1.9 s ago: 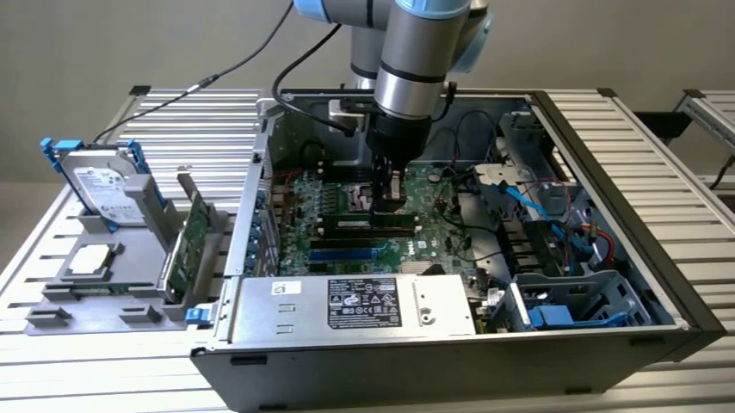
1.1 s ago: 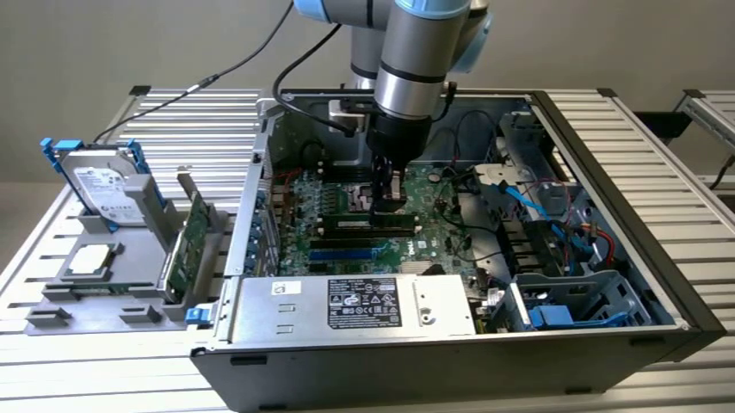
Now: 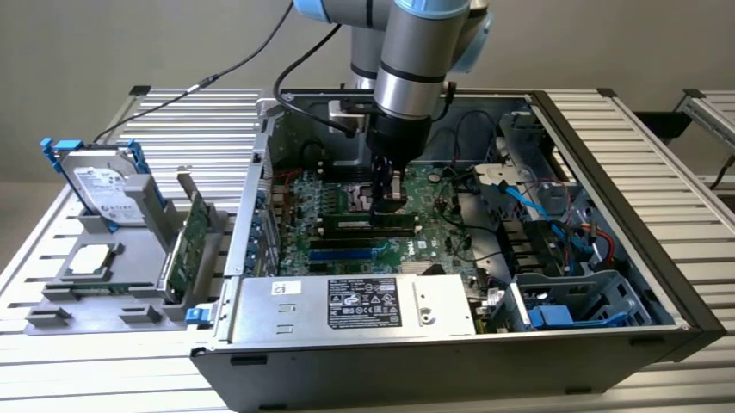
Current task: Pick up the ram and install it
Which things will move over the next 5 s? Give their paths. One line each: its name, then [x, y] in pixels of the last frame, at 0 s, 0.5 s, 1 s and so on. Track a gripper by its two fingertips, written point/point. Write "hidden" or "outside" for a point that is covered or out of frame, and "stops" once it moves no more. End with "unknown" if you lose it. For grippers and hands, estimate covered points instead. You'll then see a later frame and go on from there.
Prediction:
gripper: [376, 221]/[376, 223] [375, 221]/[376, 223] [375, 221]/[376, 223] [375, 221]/[375, 222] [375, 221]/[375, 222] [375, 221]/[375, 223] [375, 221]/[375, 223] [374, 216]/[376, 228] [373, 210]/[376, 225] stops

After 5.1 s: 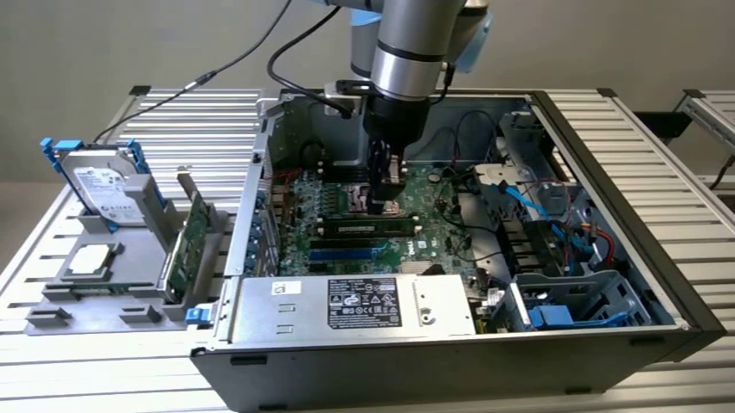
gripper: [372, 206]/[374, 214] [373, 209]/[373, 210] [373, 209]/[373, 210] [373, 209]/[373, 210] [372, 210]/[372, 210] [374, 211]/[374, 211] [369, 214]/[369, 214] stops

